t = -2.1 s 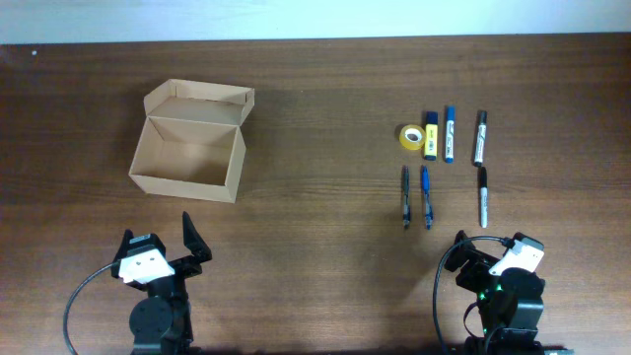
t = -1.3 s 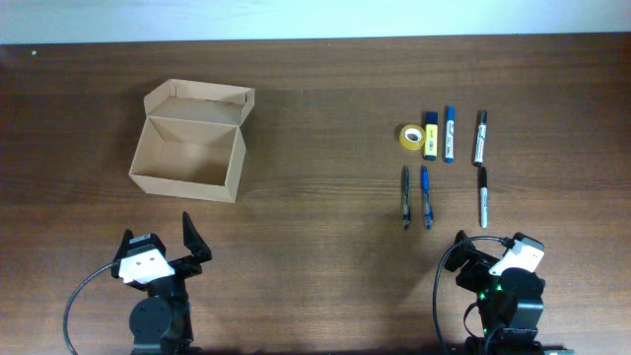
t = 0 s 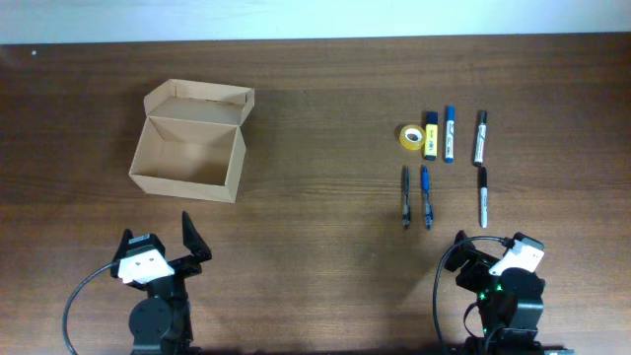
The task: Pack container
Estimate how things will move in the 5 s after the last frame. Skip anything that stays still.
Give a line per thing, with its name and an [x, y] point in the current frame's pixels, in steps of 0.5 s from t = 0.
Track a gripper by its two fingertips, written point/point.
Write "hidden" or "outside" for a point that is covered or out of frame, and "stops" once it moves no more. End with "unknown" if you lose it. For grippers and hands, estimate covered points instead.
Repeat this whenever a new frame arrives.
open cardboard box: [192, 143] [192, 143] [192, 143] [192, 143] [192, 144] [193, 146] [218, 141] [296, 130] [301, 146] [305, 156] [305, 156]
robot's left gripper: [132, 231]/[184, 214] [149, 221]/[203, 215] [138, 183]/[199, 176] [189, 158]/[227, 152] [217, 153]/[251, 151] [237, 165]/[237, 165] [268, 152]/[269, 152] [354, 150]/[354, 150] [346, 175]/[357, 174] [337, 156]/[370, 155] [279, 100]/[320, 98]

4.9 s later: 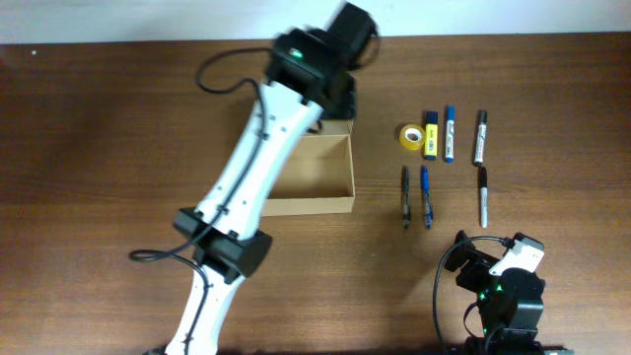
robot's left gripper: [298, 109]/[339, 108] [144, 77]/[196, 61] [79, 106]/[133, 81] stops
robot's right gripper: [462, 235]/[504, 253] [458, 227]/[500, 243] [470, 182]/[520, 197] [424, 117]/[469, 131] [386, 130]/[432, 123] [382, 140]/[424, 131] [382, 132]/[411, 126] [386, 141]/[415, 136] [387, 144]/[416, 140] [388, 149]/[416, 145] [400, 150]/[401, 150]

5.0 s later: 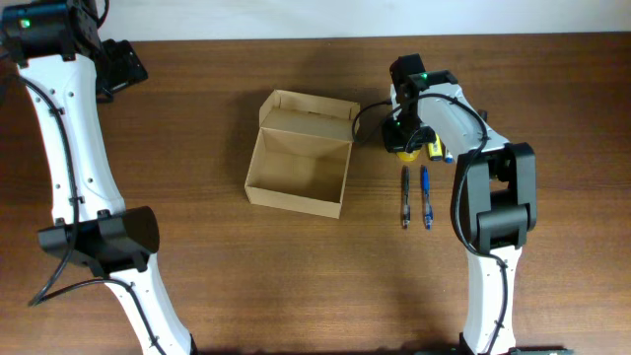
yellow tape roll: [408, 149] [408, 120] [355, 109] hidden [306, 181] [302, 185] stops
robot's right gripper: [400, 150]/[401, 150] [399, 118]/[399, 118] [343, 113]/[343, 112] [272, 156]/[272, 156] [298, 181]/[298, 181] [289, 170]/[307, 152] [359, 76]/[386, 66] [427, 120]/[451, 120] [419, 140]/[442, 139] [422, 148]/[432, 148] [420, 150]/[423, 150]

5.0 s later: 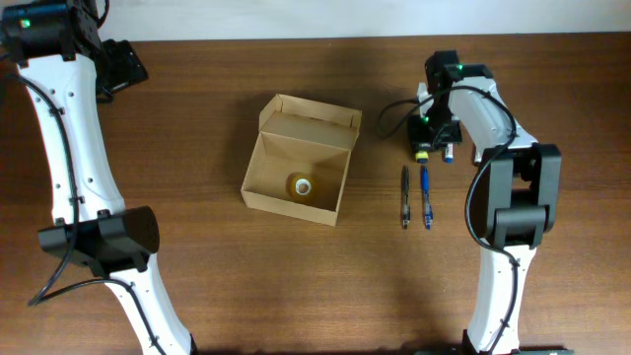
yellow highlighter with dark cap: [422, 138] [382, 72] [292, 141] [291, 179] [287, 185] [281, 191] stops
white marker with blue cap: [450, 134] [450, 134] [450, 134] [450, 134] [450, 134] [450, 134] [450, 134] [450, 134] [450, 134] [442, 133] [386, 135]
robot's right gripper: [420, 150]/[423, 150] [384, 94]/[387, 93] [303, 152]/[304, 150] [304, 186]/[304, 184] [303, 192]/[314, 171] [329, 95]/[354, 79] [434, 114]/[457, 115] [447, 143]/[469, 147] [442, 145]/[460, 149] [445, 154]/[446, 154] [392, 114]/[392, 114]

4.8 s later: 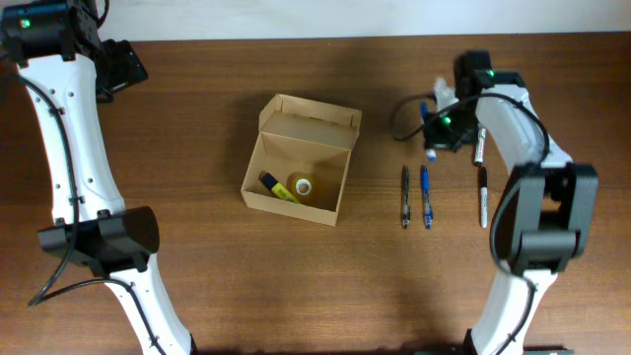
white marker with blue cap: [428, 131] [324, 142] [299, 165] [306, 173] [312, 179] stops
white marker with black cap: [480, 138] [480, 138] [480, 138] [480, 138] [480, 138] [480, 138] [480, 138] [478, 138] [477, 137] [401, 134] [302, 140]
robot's right gripper: [428, 144]/[428, 144] [331, 144]/[331, 144] [320, 181]/[320, 181] [319, 196]/[326, 186] [302, 136]/[317, 120] [405, 88]/[430, 85] [466, 116]/[488, 120] [469, 134]/[490, 140] [476, 145]/[484, 146] [439, 75]/[439, 75] [312, 154]/[312, 154]

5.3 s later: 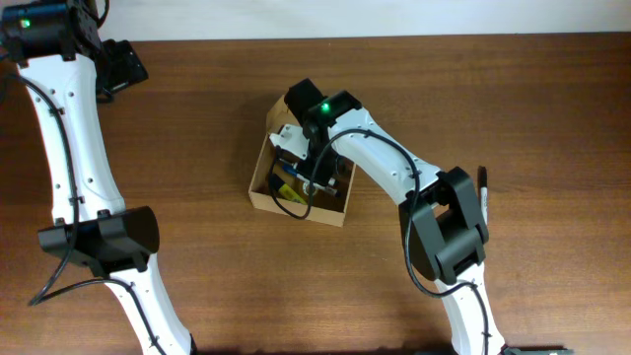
black ballpoint pen: hidden [405, 197] [405, 197] [405, 197] [405, 197] [405, 197] [405, 197] [403, 196] [390, 148] [350, 120] [321, 135]
robot's right gripper: [315, 176]/[316, 175] [298, 141]/[316, 117] [353, 97]/[379, 85] [392, 130]/[419, 121] [393, 170]/[425, 169] [396, 177]/[421, 182] [396, 186]/[418, 190] [405, 190]/[406, 190] [396, 117]/[396, 117] [327, 126]/[327, 125] [306, 150]/[306, 149]

